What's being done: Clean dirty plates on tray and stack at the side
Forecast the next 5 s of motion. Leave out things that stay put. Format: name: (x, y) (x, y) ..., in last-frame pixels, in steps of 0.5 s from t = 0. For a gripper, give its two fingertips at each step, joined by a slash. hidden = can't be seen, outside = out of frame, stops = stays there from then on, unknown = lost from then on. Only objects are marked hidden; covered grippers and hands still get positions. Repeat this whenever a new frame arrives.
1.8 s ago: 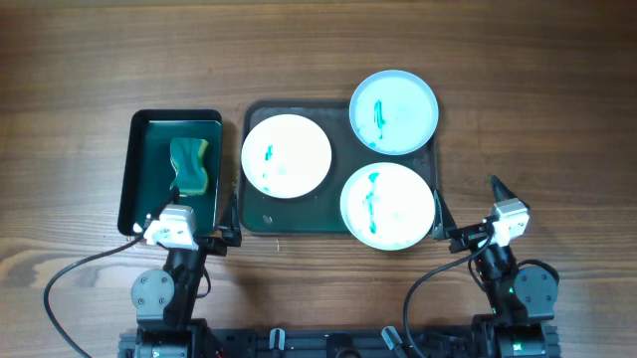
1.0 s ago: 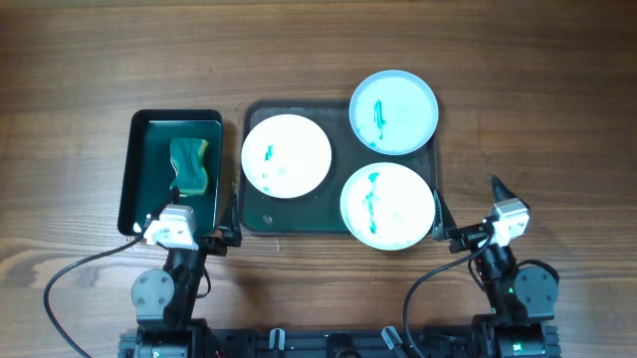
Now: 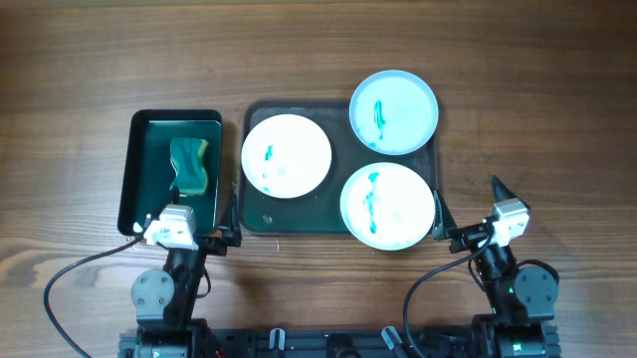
green and yellow sponge: (189, 166) (189, 166) (189, 166) (189, 166) (189, 166) (189, 166) (189, 166) (189, 166) (189, 166) (183, 148) (249, 156)
robot's left gripper: (178, 189)/(229, 194) (178, 189)/(229, 194) (178, 189)/(229, 194) (175, 184)/(228, 191) (183, 139)/(235, 137) (194, 148)/(241, 136) (138, 162)/(190, 148) (147, 166)/(192, 154) (173, 173)/(198, 168) (191, 174)/(191, 174) (259, 146)/(260, 146)
robot's right gripper: (439, 190)/(491, 178) (439, 190)/(491, 178) (439, 190)/(491, 178) (439, 189)/(493, 177) (436, 155)/(487, 143) (372, 147)/(406, 145) (329, 148)/(345, 147) (327, 158)/(327, 158) stops

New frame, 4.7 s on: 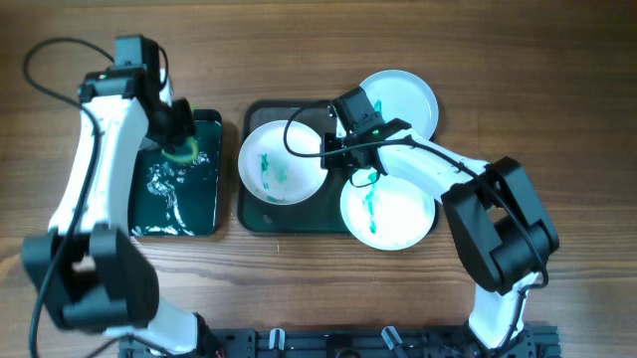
green and yellow sponge: (180, 139) (275, 161) (292, 162) (309, 163) (285, 169) (293, 160) (279, 139) (215, 123) (216, 124) (224, 125) (246, 128)
white plate: (283, 162) (284, 162) (289, 159) (294, 157) (295, 157) (295, 157) (295, 157) (306, 148) (326, 112) (333, 124) (473, 129)
robot's left gripper: (181, 139)/(181, 138) (272, 169)/(272, 169) (307, 163)/(307, 163) (313, 166)/(314, 166) (281, 167)/(281, 167) (286, 159)/(286, 159) (281, 148)/(281, 148) (213, 126)/(213, 126) (211, 126)/(211, 126) (214, 126)/(214, 126) (244, 130)/(244, 130)
robot's right gripper: (325, 157)/(325, 157) (330, 162)/(331, 162) (340, 160)/(340, 160) (337, 160)/(337, 160) (337, 160)/(337, 160) (337, 160)/(337, 160) (337, 160)/(338, 160) (350, 143)/(350, 143) (353, 113)/(353, 113) (356, 128)/(357, 128) (547, 141)/(548, 141)

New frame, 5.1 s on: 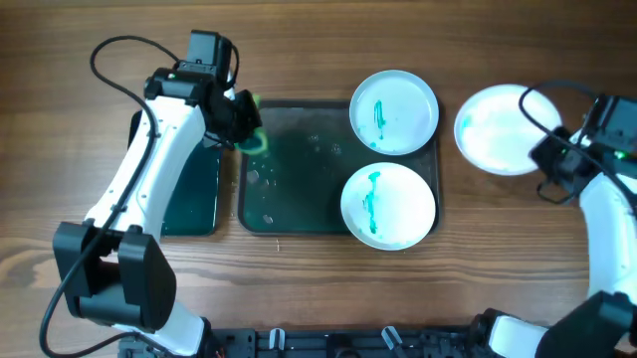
green and yellow sponge: (252, 129) (256, 127) (256, 127) (256, 127) (261, 131) (285, 150) (296, 169) (280, 156) (256, 134) (234, 132) (234, 132)
white plate: (508, 129) (488, 157) stops
white plate: (387, 206) (387, 206) (387, 206) (372, 201) (314, 179) (303, 168) (301, 169) (298, 173) (317, 175) (358, 159) (349, 144)
robot's left gripper: (248, 131)/(248, 131) (253, 129)/(253, 129) (253, 129)/(253, 129) (253, 129)/(253, 129) (253, 129)/(253, 129) (281, 156)/(281, 156) (320, 180)/(320, 180) (279, 172)/(279, 172) (240, 130)/(240, 130) (226, 130)/(226, 130) (226, 130)/(226, 130)
robot's right gripper: (548, 155)/(549, 156) (514, 183)/(525, 194) (433, 208)/(446, 211) (427, 215)/(428, 215) (358, 174)/(358, 174) (345, 173)/(345, 174) (344, 174)/(344, 174) (339, 177)/(339, 177) (359, 177)/(360, 177) (403, 155)/(404, 155) (383, 143)/(383, 143)

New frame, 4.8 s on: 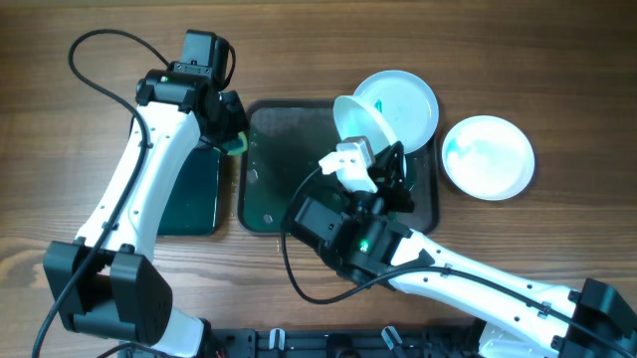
green and yellow sponge: (234, 132) (234, 132) (234, 132) (241, 133) (268, 148) (275, 139) (265, 131) (229, 124) (216, 125) (223, 126) (225, 124)
white plate: (369, 139) (318, 150) (294, 181) (295, 177) (296, 159) (298, 154) (307, 149) (324, 143) (425, 125) (488, 146) (489, 157)
robot's left gripper: (226, 130)/(226, 130) (226, 130)/(226, 130) (226, 130)/(226, 130) (227, 128)/(228, 128) (271, 158)/(271, 158) (284, 158)/(284, 158) (225, 114)/(225, 114) (212, 119)/(212, 119) (206, 127)/(207, 127) (222, 122)/(222, 122) (222, 120)/(222, 120)
robot's right gripper: (399, 144)/(400, 144) (362, 151)/(362, 151) (331, 176)/(349, 176) (327, 163)/(328, 163) (338, 166)/(338, 166) (340, 162)/(341, 162) (347, 161)/(347, 161) (359, 139)/(359, 138) (423, 128)/(424, 128) (537, 178)/(537, 178) (438, 93)/(465, 96)

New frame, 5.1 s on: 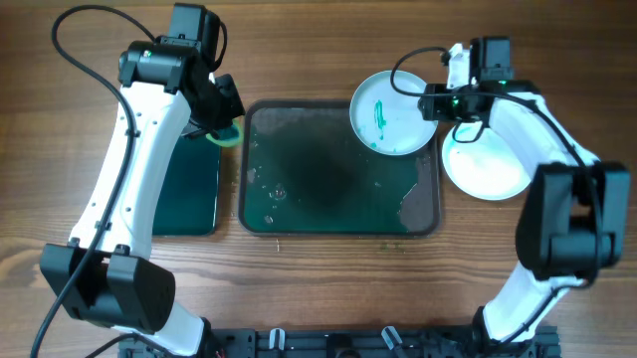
green and yellow sponge: (225, 123) (225, 121) (253, 134) (288, 159) (307, 169) (314, 151) (226, 99) (223, 104) (213, 120) (194, 153) (192, 181)
pale blue plate: (393, 112) (386, 122) (336, 171) (307, 165) (307, 165) (303, 167) (346, 152) (394, 140) (474, 150) (487, 152) (487, 152)
robot's left gripper: (222, 120)/(222, 120) (222, 118)/(222, 118) (255, 129)/(255, 129) (287, 162)/(288, 162) (309, 174)/(309, 174) (313, 159)/(313, 159) (222, 100)/(223, 100) (222, 105)/(222, 105) (211, 117)/(212, 117) (180, 143)/(181, 143) (152, 181)/(199, 160)
robot's right gripper: (422, 102)/(444, 103) (429, 117)/(429, 117) (368, 186)/(368, 186) (347, 170)/(347, 170) (347, 170)/(347, 170) (344, 172)/(344, 172) (392, 147)/(392, 147) (407, 153)/(407, 153) (541, 171)/(541, 171) (500, 146)/(540, 169) (490, 132)/(533, 154)

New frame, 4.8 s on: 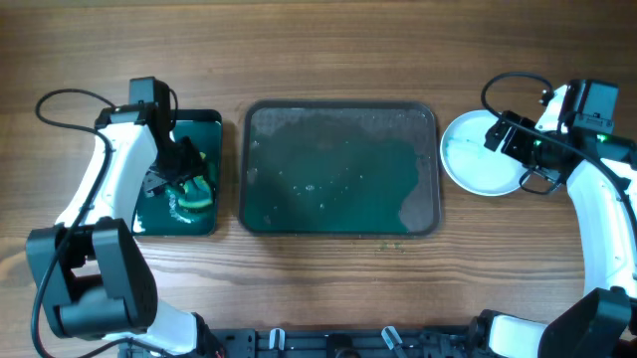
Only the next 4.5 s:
robot's left gripper: (172, 184)/(197, 174) (128, 185)/(186, 166) (125, 176)/(190, 176) (159, 192)/(212, 190) stops
robot's right gripper: (490, 134)/(532, 156) (490, 131)/(533, 154) (490, 131)/(533, 154) (490, 131)/(533, 154) (490, 131)/(533, 154) (447, 153)/(508, 136) (431, 193)/(484, 178) stops

